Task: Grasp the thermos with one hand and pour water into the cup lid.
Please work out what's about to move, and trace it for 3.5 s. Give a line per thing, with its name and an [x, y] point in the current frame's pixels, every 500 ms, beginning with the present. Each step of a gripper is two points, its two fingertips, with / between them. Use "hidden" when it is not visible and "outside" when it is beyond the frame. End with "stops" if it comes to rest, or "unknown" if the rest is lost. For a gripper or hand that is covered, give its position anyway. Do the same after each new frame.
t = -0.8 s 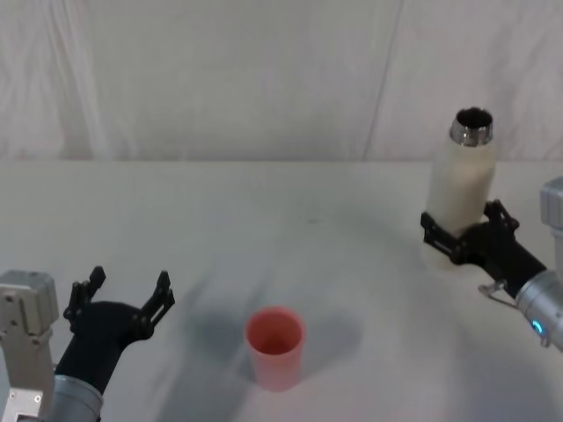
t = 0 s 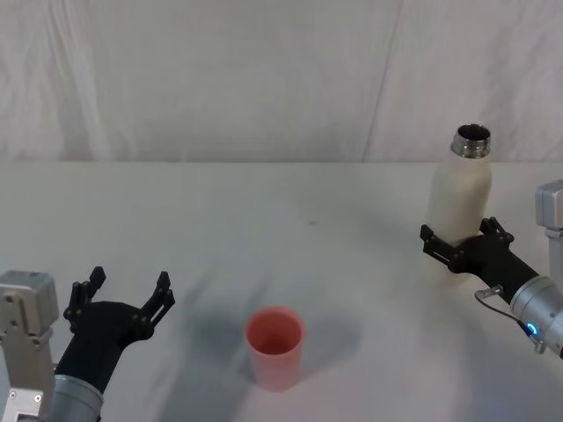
robot's right gripper: [417, 225]/[460, 213] [417, 226]/[461, 213] [417, 226]/[461, 213] [421, 226]/[466, 212] [429, 235]/[474, 221] [441, 243]/[487, 229] [443, 266]/[490, 250] [420, 272]/[466, 253]

